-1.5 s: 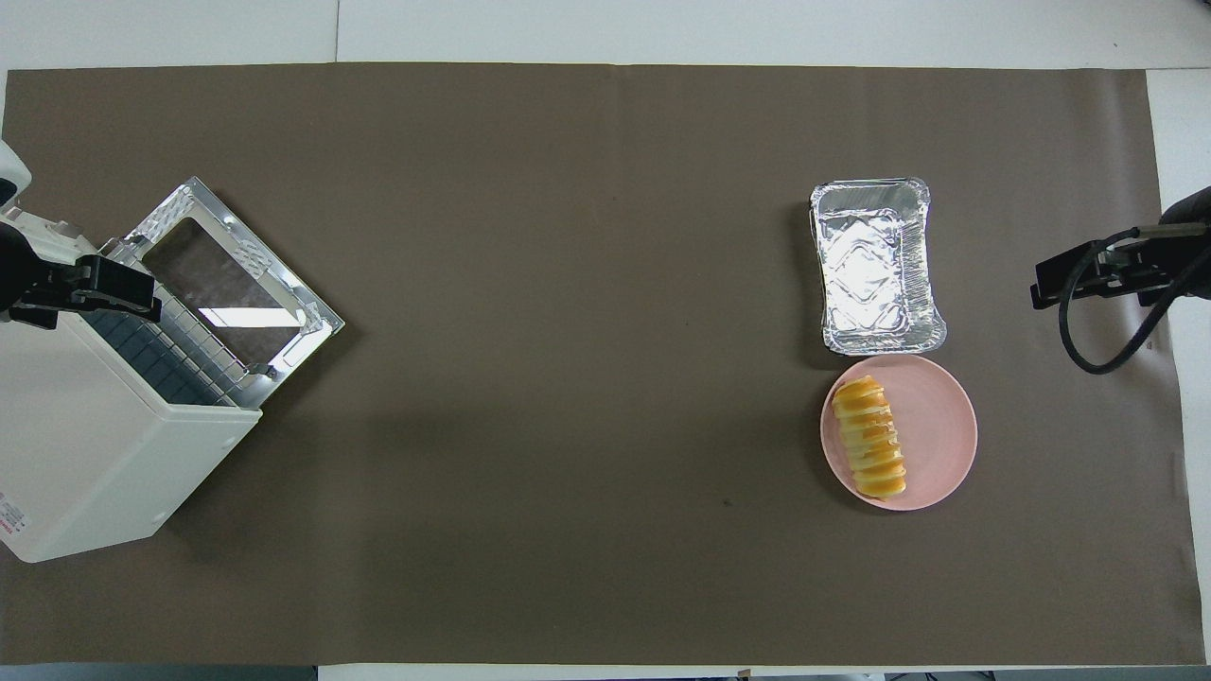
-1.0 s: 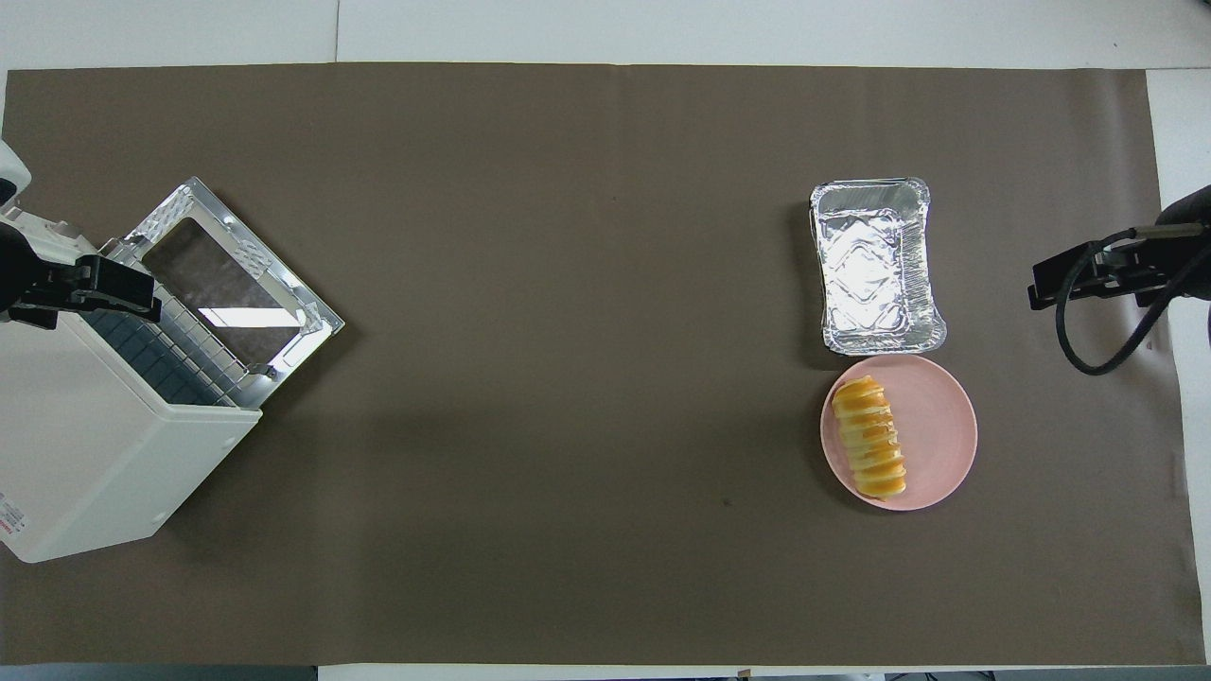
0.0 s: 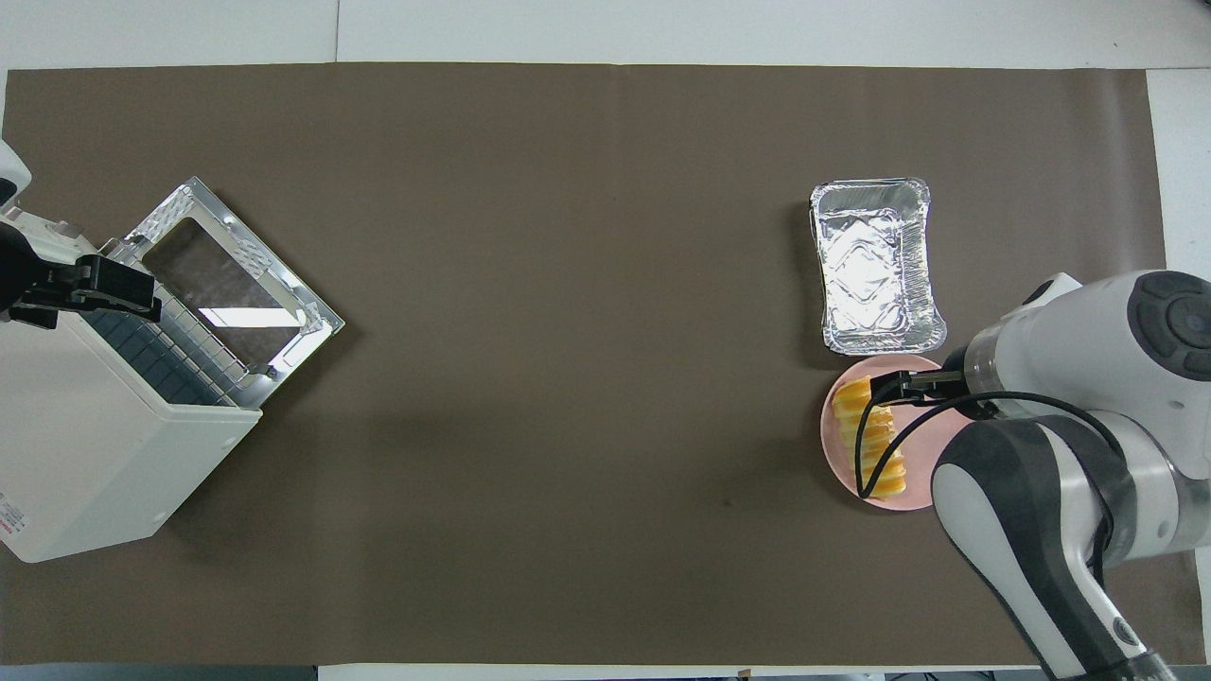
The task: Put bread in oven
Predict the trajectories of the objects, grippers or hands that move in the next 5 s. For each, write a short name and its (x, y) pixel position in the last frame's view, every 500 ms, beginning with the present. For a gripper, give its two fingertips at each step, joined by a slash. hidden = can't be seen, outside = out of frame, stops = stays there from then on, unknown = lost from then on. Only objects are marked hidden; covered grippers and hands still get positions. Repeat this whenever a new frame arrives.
ridged yellow bread roll: (870, 437) (870, 437) (870, 437) (869, 436) (887, 421) (942, 332) (900, 261) (875, 271) (863, 281) stops
robot's right gripper: (960, 396)/(882, 396) (913, 405)/(840, 409) (894, 420)/(827, 424) (871, 425)/(843, 427) (884, 415)/(874, 416) (937, 320)/(930, 320) (896, 250)/(889, 250) (877, 253)/(869, 254) (882, 272)/(852, 273) (951, 249)/(885, 253) (954, 275)/(893, 278)

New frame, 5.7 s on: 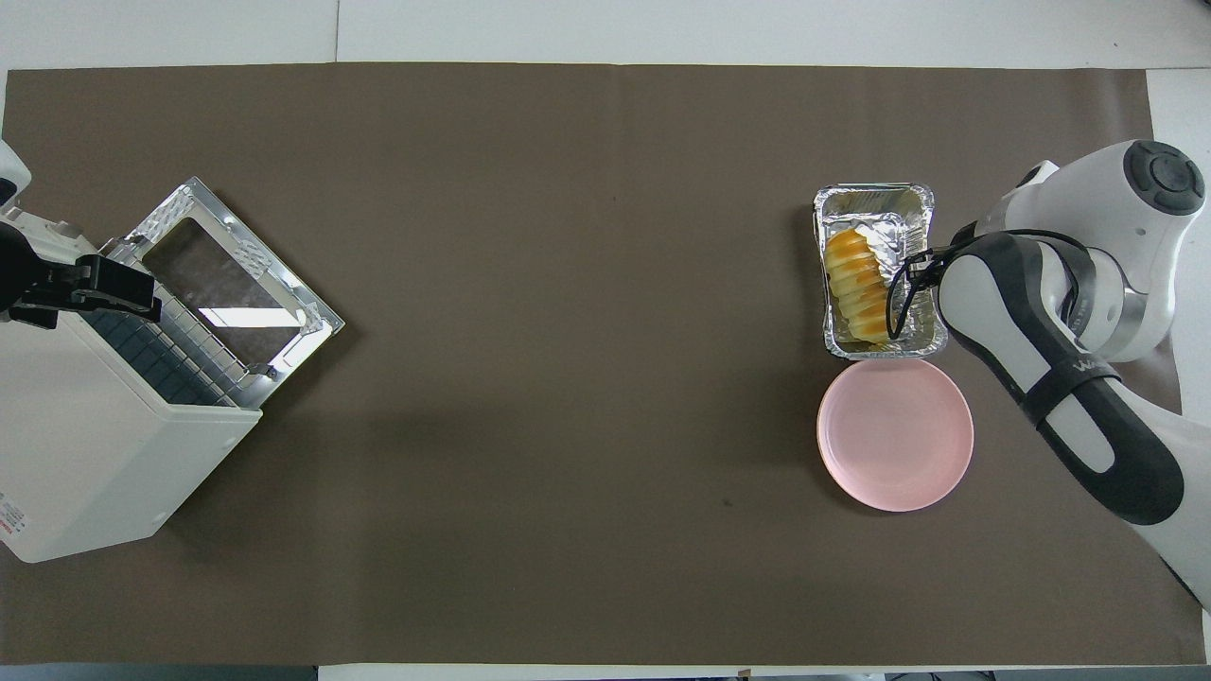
ridged yellow bread roll: (859, 286) (774, 255) (629, 248) (547, 272) (530, 272) (531, 283) (536, 286) (536, 286) (536, 286) (536, 286) hidden
aluminium foil tray: (880, 270) (791, 240) (642, 233) (558, 258) (541, 260) (542, 270) stops
robot's left gripper: (147, 309)/(48, 316) (147, 309)/(48, 316) (147, 309)/(48, 316) (147, 309)/(48, 316) (147, 309)/(48, 316) (147, 309)/(48, 316) (148, 309)/(49, 316) (159, 307)/(60, 313) (274, 267)/(178, 270) (471, 230)/(385, 232) (604, 260)/(532, 260)
robot's right gripper: (917, 284)/(912, 284) (852, 233)/(851, 233) (677, 259)/(676, 259) (609, 272)/(608, 271) (592, 280)/(591, 279) (592, 289)/(591, 288) (629, 273)/(583, 270) (803, 214)/(725, 226) (1023, 256)/(921, 267) (1129, 288)/(1023, 289) (1120, 297)/(1018, 295)

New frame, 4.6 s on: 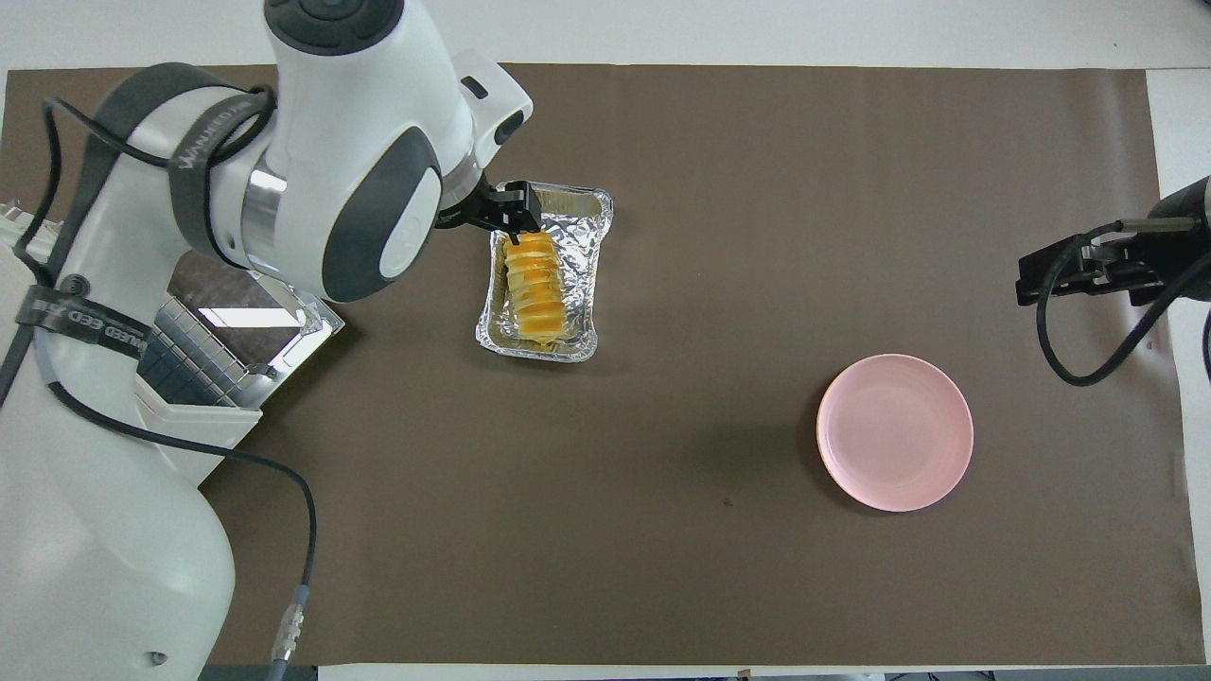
ridged yellow bread roll: (536, 286) hidden hidden hidden (536, 286) hidden (366, 275) (269, 286) (172, 297) (150, 320) (135, 330)
aluminium foil tray: (543, 270) (543, 270) (543, 270) (543, 270) (538, 273) (478, 268) (358, 261) (262, 272) (166, 284) (146, 301) (129, 311)
robot's left gripper: (508, 232)/(424, 232) (605, 262)/(535, 263) (614, 271)/(548, 276) (621, 287)/(574, 292) (590, 295)/(588, 295) (552, 283)/(550, 283) (383, 222)/(381, 223) (275, 222)/(273, 223) (219, 251)/(218, 252) (204, 277)/(203, 278) (182, 287)/(181, 288)

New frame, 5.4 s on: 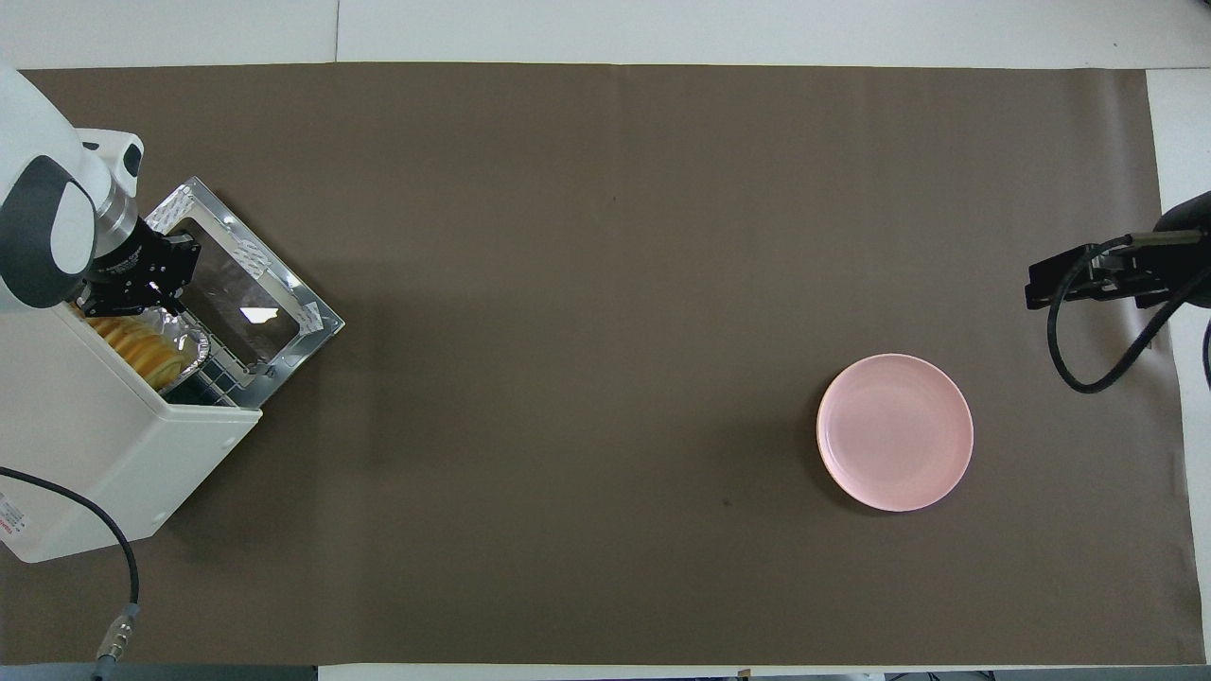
robot's left gripper: (172, 306)/(170, 307) (169, 318)/(167, 319) (164, 317)/(162, 318) (174, 309)/(153, 322) (198, 275)/(123, 316) (149, 267)/(52, 294) (90, 294)/outside (97, 332)/outside (118, 320)/(19, 325) (140, 306)/(40, 306) (135, 304)/(36, 305)

